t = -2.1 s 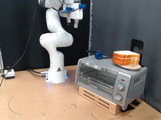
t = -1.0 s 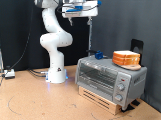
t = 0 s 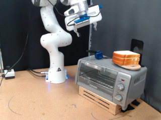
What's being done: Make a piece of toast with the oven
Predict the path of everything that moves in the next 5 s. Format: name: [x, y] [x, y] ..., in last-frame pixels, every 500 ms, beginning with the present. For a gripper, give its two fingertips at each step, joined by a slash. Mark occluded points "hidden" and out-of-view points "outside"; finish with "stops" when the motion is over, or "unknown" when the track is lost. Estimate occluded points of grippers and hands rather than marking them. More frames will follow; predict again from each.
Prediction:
glass oven door with gray handle: [96, 78] [96, 78] [96, 78] [96, 78] [96, 78] [96, 78] [96, 78] [95, 78] [94, 80] [93, 81] [91, 84]
gripper: [81, 36]/[94, 31] [82, 39]/[94, 32] [80, 45]/[91, 38] [80, 47]/[90, 40] [77, 54]/[86, 46] [77, 64]/[87, 57] [79, 68]/[89, 61] [77, 73]/[88, 66] [75, 76]/[86, 69] [72, 79]/[84, 72] [68, 82]/[81, 75]

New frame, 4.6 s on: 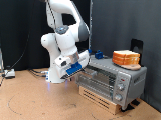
glass oven door with gray handle: [92, 81] [90, 84] [87, 89] [84, 99] stops
gripper: [71, 80]/[83, 73] [68, 82]/[80, 76] [67, 85]/[80, 78] [65, 89]/[79, 83] [52, 90]/[67, 85] [65, 78]/[76, 68] [69, 63]/[79, 52] [79, 54]/[84, 42] [85, 43]/[84, 33] [90, 35]/[84, 29] [85, 30]/[80, 26]

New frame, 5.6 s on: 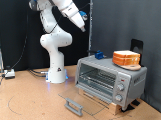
gripper: [84, 31]/[79, 27] [92, 39]/[87, 36] [96, 47]/[90, 44] [99, 51]/[93, 48] [101, 55]/[95, 51] [102, 56]/[96, 53] [101, 56]/[98, 54] [101, 56]/[97, 54] [101, 56]/[96, 54] [101, 57]/[95, 54] [99, 57]/[95, 55]

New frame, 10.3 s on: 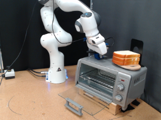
black-handled fork with blue grip block: [98, 55] [98, 52] [97, 48] [97, 44] [83, 47] [76, 48] [78, 49] [80, 52] [84, 53] [89, 53] [93, 52]
gripper: [101, 57]/[97, 55] [101, 56]/[98, 54] [100, 47]/[98, 45] [97, 46]/[95, 45] [82, 49]/[82, 48] [76, 50]/[76, 48] [78, 51]/[77, 49] [80, 54]/[79, 52] [84, 56]/[82, 54] [90, 55]/[88, 53] [94, 55]/[91, 53]

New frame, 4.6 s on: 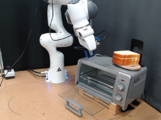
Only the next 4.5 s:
black-handled fork with blue grip block: [90, 52] [94, 52] [96, 52] [96, 53] [96, 53] [97, 53] [99, 53] [103, 53] [106, 52] [109, 52]
gripper: [91, 55]/[89, 53] [95, 55]/[92, 53] [97, 54]/[95, 52] [96, 55]/[93, 53] [97, 55]/[94, 53] [97, 55]/[95, 53] [100, 56]/[97, 54] [103, 55]/[100, 53] [106, 54]/[103, 52] [109, 54]/[106, 52]

